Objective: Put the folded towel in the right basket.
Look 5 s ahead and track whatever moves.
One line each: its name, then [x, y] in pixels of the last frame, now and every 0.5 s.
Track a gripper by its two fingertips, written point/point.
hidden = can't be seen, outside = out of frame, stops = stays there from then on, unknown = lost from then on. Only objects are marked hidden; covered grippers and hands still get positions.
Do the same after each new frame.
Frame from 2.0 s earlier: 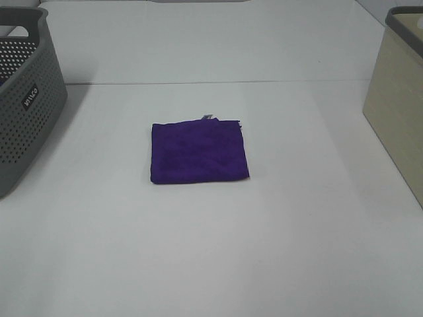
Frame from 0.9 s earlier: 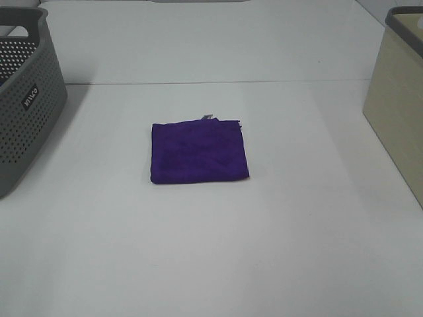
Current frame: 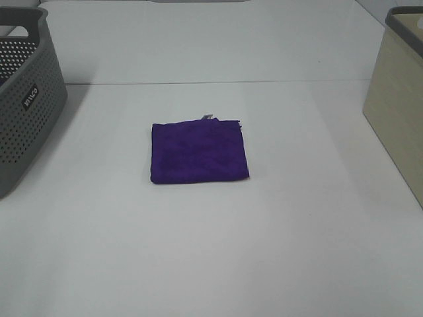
folded purple towel: [199, 151] [199, 151] [199, 151] [199, 151] [199, 151] [199, 151] [199, 151] [199, 151] [199, 151] [188, 152] [166, 154]
black robot gripper: outside outside outside outside outside [358, 129]/[394, 154] [271, 118]/[322, 140] [250, 122]/[294, 142] [233, 131]/[274, 151] [213, 137]/[245, 152] [183, 145]/[198, 151]

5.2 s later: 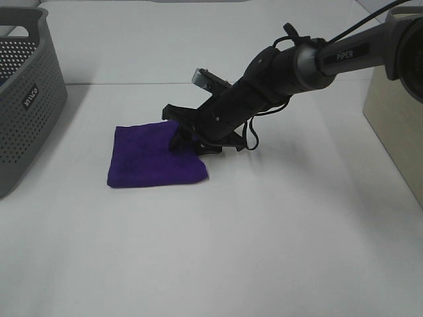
folded purple towel: [157, 155] [149, 157] [178, 131] hidden hidden hidden hidden hidden hidden hidden hidden
black robot gripper: [171, 149]/[180, 150] [175, 158]/[179, 158] [173, 112]/[176, 113] outside outside outside outside outside outside outside outside

